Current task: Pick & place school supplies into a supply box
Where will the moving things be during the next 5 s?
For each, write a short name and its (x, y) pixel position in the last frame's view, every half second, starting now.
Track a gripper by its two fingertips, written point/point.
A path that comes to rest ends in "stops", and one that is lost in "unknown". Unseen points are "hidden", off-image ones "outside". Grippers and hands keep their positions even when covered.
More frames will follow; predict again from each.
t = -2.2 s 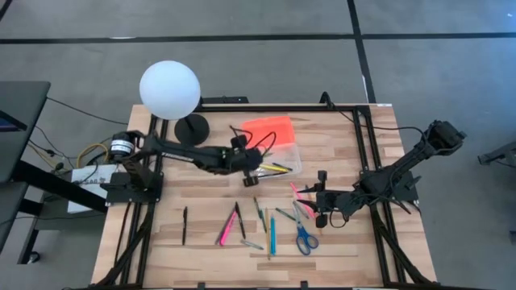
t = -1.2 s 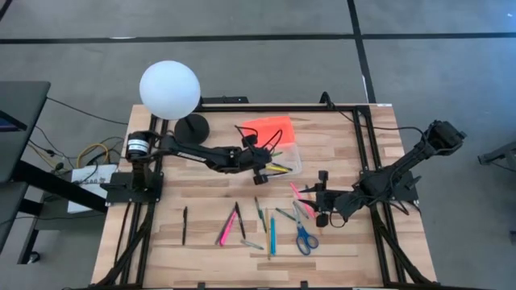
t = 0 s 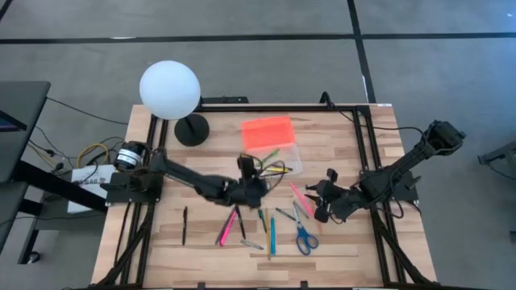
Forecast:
orange pencil with blue eraser: (314, 209) (314, 209) (314, 209) (314, 209) (314, 209) (315, 209) (316, 208) (317, 208) (319, 207) (321, 198) (301, 179)
robot's left gripper: (263, 172)/(265, 179) (247, 193)/(250, 199) (237, 195)/(240, 200) (237, 194)/(241, 200) stops
robot's right gripper: (305, 195)/(307, 189) (308, 193)/(311, 188) (305, 196)/(308, 192) (304, 196)/(307, 192) (309, 198)/(312, 194) (314, 203)/(318, 199) (324, 207)/(328, 203) (325, 204)/(325, 204) (325, 203)/(325, 203) (326, 195)/(326, 195) (301, 180)/(301, 180)

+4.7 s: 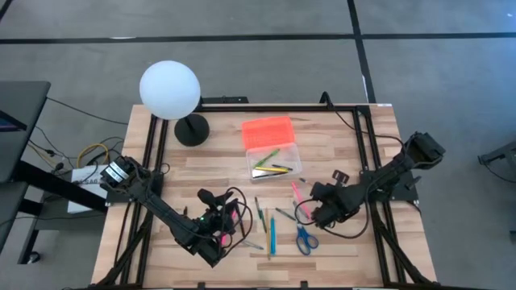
orange pencil with blue eraser: (322, 192) (287, 170) (275, 157) (275, 159) (274, 161) stops
robot's left gripper: (233, 192)/(237, 198) (233, 192)/(237, 198) (233, 192)/(236, 197) (232, 191)/(236, 197) (232, 191)/(236, 197) (229, 192)/(233, 198) (211, 196)/(215, 202) (185, 206)/(191, 211) (182, 218)/(188, 222) (181, 220)/(187, 223) (178, 211)/(185, 215)
robot's right gripper: (321, 190)/(321, 190) (289, 171)/(289, 171) (276, 157)/(276, 157) (277, 159)/(277, 159) (276, 160)/(277, 157) (274, 162)/(277, 154) (288, 170)/(290, 162) (292, 184)/(293, 176) (296, 195)/(295, 187) stops

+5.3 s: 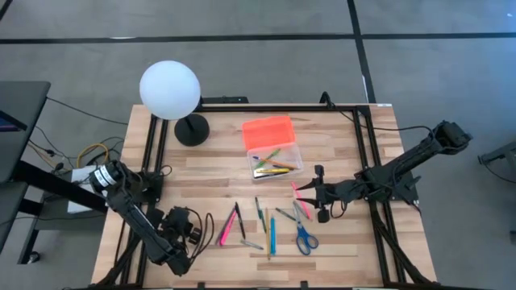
robot's left gripper: (180, 215)/(186, 218) (175, 214)/(185, 218) (179, 216)/(188, 220) (186, 219)/(194, 223) (191, 221)/(195, 223) (198, 223)/(200, 225) (200, 230)/(202, 232) (200, 223)/(201, 225) (201, 228)/(202, 230) (203, 226)/(203, 227) (216, 220)/(216, 221)

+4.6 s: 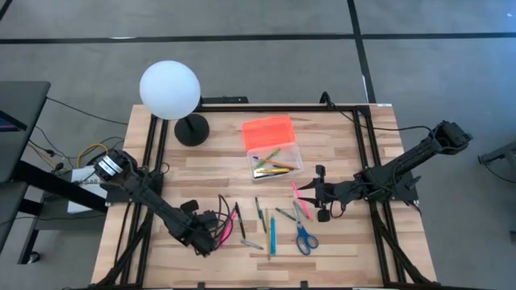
black pen: hidden (235, 212) (260, 168) (273, 140) (277, 134) (276, 150) (277, 159) (279, 165) stops
robot's left gripper: (204, 226)/(204, 226) (221, 216)/(222, 217) (254, 175)/(254, 176) (271, 156)/(271, 157) (272, 152)/(272, 154) (274, 150)/(275, 153) (270, 153)/(271, 160) (269, 183)/(269, 190) (251, 192)/(252, 199) (231, 205)/(234, 211) (228, 212)/(231, 219)

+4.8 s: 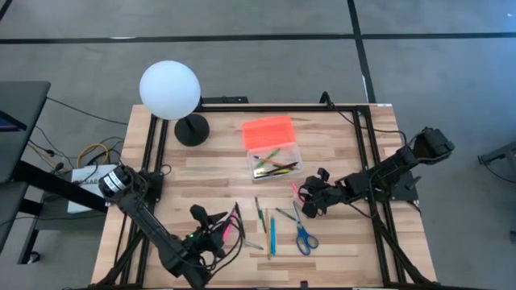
light pink pen: (301, 200) (302, 200) (304, 199) (310, 199) (318, 201) (321, 202) (322, 202) (322, 203) (320, 204) (312, 195) (295, 175)
robot's right gripper: (298, 193)/(300, 188) (297, 193)/(300, 188) (299, 193)/(301, 188) (305, 197)/(307, 194) (319, 202)/(319, 201) (320, 206)/(321, 202) (320, 203)/(321, 201) (320, 201)/(320, 201) (317, 201)/(317, 201) (308, 198)/(308, 198) (284, 167)/(284, 167)

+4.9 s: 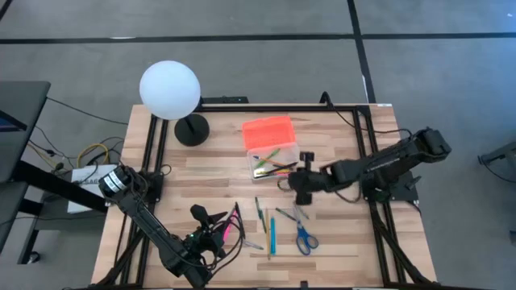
light pink pen: (297, 176) (290, 172) (283, 168) (277, 164) stops
bright pink marker: (228, 228) (228, 228) (228, 228) (228, 228) (228, 228) (228, 228) (228, 230) (235, 232) (238, 232) (239, 230) (239, 227)
gray pen: (225, 226) (225, 226) (225, 226) (225, 226) (225, 226) (225, 226) (226, 228) (232, 229) (234, 230) (235, 227) (236, 225)
robot's left gripper: (228, 212)/(231, 219) (227, 212)/(230, 218) (227, 212)/(230, 219) (227, 212)/(230, 219) (226, 214)/(229, 221) (224, 219)/(227, 226) (221, 219)/(225, 225) (220, 220)/(224, 225) (226, 222)/(230, 227) (231, 223)/(235, 228) (227, 218)/(229, 222)
robot's right gripper: (290, 174)/(290, 174) (278, 154)/(278, 154) (273, 158)/(273, 158) (274, 160)/(275, 156) (276, 170)/(277, 162) (286, 186)/(286, 179) (288, 193)/(287, 185) (289, 198)/(288, 190) stops

